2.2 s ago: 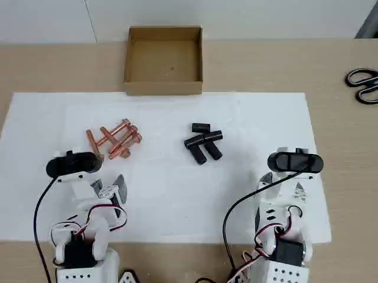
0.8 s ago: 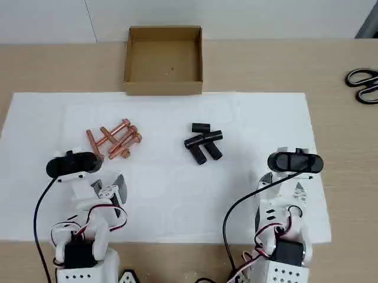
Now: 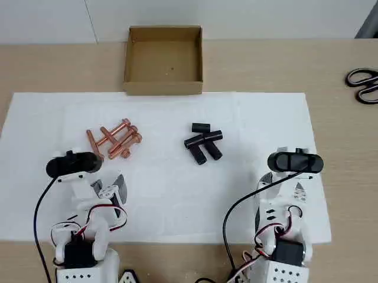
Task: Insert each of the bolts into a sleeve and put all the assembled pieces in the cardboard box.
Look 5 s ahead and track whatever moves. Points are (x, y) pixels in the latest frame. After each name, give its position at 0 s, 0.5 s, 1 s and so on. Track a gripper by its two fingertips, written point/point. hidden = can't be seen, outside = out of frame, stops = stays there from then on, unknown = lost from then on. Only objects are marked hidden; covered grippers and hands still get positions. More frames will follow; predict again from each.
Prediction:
left gripper: (100, 179)/(122, 175) (100, 179)/(122, 175) (100, 179)/(122, 175) (93, 178)/(115, 172) (70, 171)/(95, 162) (60, 158)/(84, 152) (73, 154)/(93, 154) (79, 159)/(99, 160) stops
right gripper: (273, 171)/(287, 171) (273, 171)/(287, 171) (273, 171)/(287, 171) (275, 168)/(290, 169) (287, 154)/(303, 155) (285, 136)/(302, 138) (250, 136)/(267, 136) (224, 140)/(240, 137) (215, 145)/(231, 141) (206, 150)/(222, 144) (205, 152)/(218, 146)

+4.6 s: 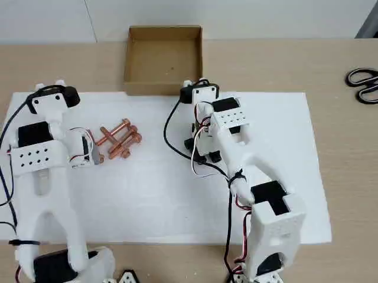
copper bolt: (123, 140) (123, 140) (123, 140) (123, 140) (123, 140) (123, 140) (123, 139) (123, 140) (124, 143) hidden (110, 161)
black sleeve: (213, 153) (213, 153) (213, 152) (215, 150) (220, 150) stops
left gripper: (79, 159)/(99, 160) (79, 159)/(99, 161) (77, 157)/(98, 160) (84, 147)/(103, 153) (103, 132)/(119, 140) (112, 131)/(127, 139) (119, 133)/(132, 141) (122, 136)/(133, 142) (124, 138)/(131, 143) (123, 125)/(130, 129) (113, 148)/(121, 153)
right gripper: (204, 151)/(220, 145) (205, 152)/(218, 147) (206, 150)/(217, 146) (208, 148)/(219, 144) (213, 148)/(224, 144) stops

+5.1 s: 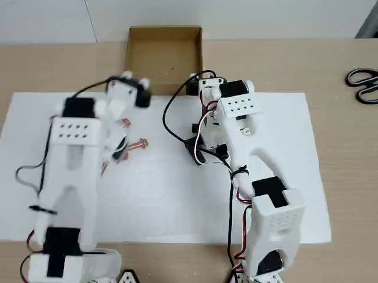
copper bolt: (110, 161) (103, 175) (96, 188) (96, 191) (94, 178) (103, 166) (106, 155) (96, 143) (97, 133) (114, 129) (131, 125)
black sleeve: (220, 149) (220, 149) (220, 149) (220, 149) (220, 149) (223, 141) (223, 135) (218, 136) (208, 140) (190, 148) (173, 155)
left gripper: (111, 154)/(119, 160) (104, 168)/(112, 174) (97, 182)/(105, 188) (96, 185)/(104, 190) (93, 174)/(100, 180) (100, 163)/(108, 168) (102, 152)/(111, 156) (91, 141)/(102, 140) (92, 132)/(104, 130) (108, 128)/(121, 125) (125, 123)/(138, 121)
right gripper: (213, 148)/(224, 144) (213, 148)/(224, 144) (213, 148)/(224, 144) (213, 148)/(224, 144) (213, 148)/(224, 144) (216, 140)/(227, 135) (216, 135)/(228, 130) (211, 138)/(224, 132) (201, 143)/(214, 137) (184, 151)/(196, 144) (166, 159)/(178, 151)

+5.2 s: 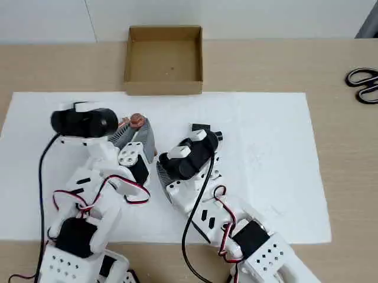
copper bolt: (138, 123) (144, 124) (144, 125) (145, 129) (147, 134) (147, 138) (146, 141) (145, 143) (144, 144) (145, 142) (149, 142)
left gripper: (131, 121)/(145, 119) (138, 124)/(152, 120) (138, 125)/(153, 121) (139, 128)/(153, 125) (141, 134)/(155, 131) (141, 138)/(156, 135) (140, 141)/(155, 138) (139, 143)/(153, 140) (138, 146)/(153, 143) (139, 146)/(154, 144) (142, 146)/(158, 145)

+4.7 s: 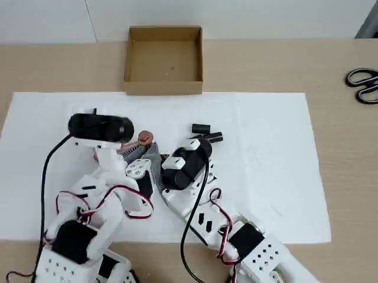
copper bolt: (146, 141) (150, 143) (155, 146) (163, 145) (188, 131) (204, 103) hidden hidden hidden hidden (184, 67)
black sleeve: (164, 160) (163, 158) (161, 156) (164, 152) (189, 137) (205, 108) (186, 57) (179, 57) (181, 68) (184, 73) (185, 77)
left gripper: (140, 145)/(155, 143) (143, 147)/(160, 146) (147, 148)/(164, 149) (141, 149)/(161, 151) (97, 146)/(123, 146) (63, 147)/(94, 146) (65, 159)/(96, 158) (66, 162)/(96, 161) stops
right gripper: (158, 165)/(169, 156) (157, 163)/(168, 154) (156, 161)/(167, 152) (159, 157)/(171, 148) (183, 141)/(195, 133) (198, 110)/(211, 104) (180, 58)/(192, 54) (172, 58)/(185, 54) (176, 60)/(191, 56) (186, 59)/(202, 53) (207, 84)/(224, 79)

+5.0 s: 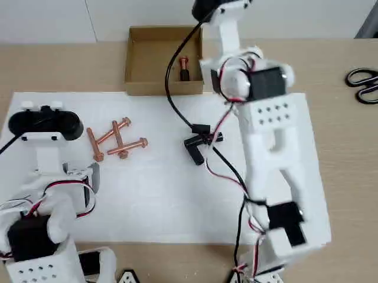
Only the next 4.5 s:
black sleeve: (196, 155) (196, 155) (196, 155) (196, 155) (196, 155) hidden (196, 157) (205, 147) (217, 145) (219, 145)
black sleeve: (194, 141) hidden hidden hidden hidden hidden hidden (191, 150) stops
black sleeve: (213, 137) (213, 137) (213, 137) hidden hidden hidden hidden (209, 147) stops
black sleeve: (201, 129) hidden hidden hidden hidden hidden hidden hidden (198, 138) (198, 138)
left gripper: (66, 163)/(96, 163) (66, 163)/(96, 163) (66, 163)/(96, 163) (66, 163)/(96, 163) (66, 163)/(96, 163) (66, 163)/(96, 163) (66, 163)/(96, 163) (67, 163)/(97, 163) (72, 151)/(99, 153) (85, 143)/(107, 148)
right gripper: (207, 84)/(224, 79) (197, 110)/(214, 104) (187, 136)/(203, 129) (187, 153)/(202, 146) (187, 154)/(201, 147) (187, 155)/(199, 149) (188, 156)/(199, 150) (199, 147)/(209, 142) (210, 145)/(221, 139) (212, 144)/(223, 139)

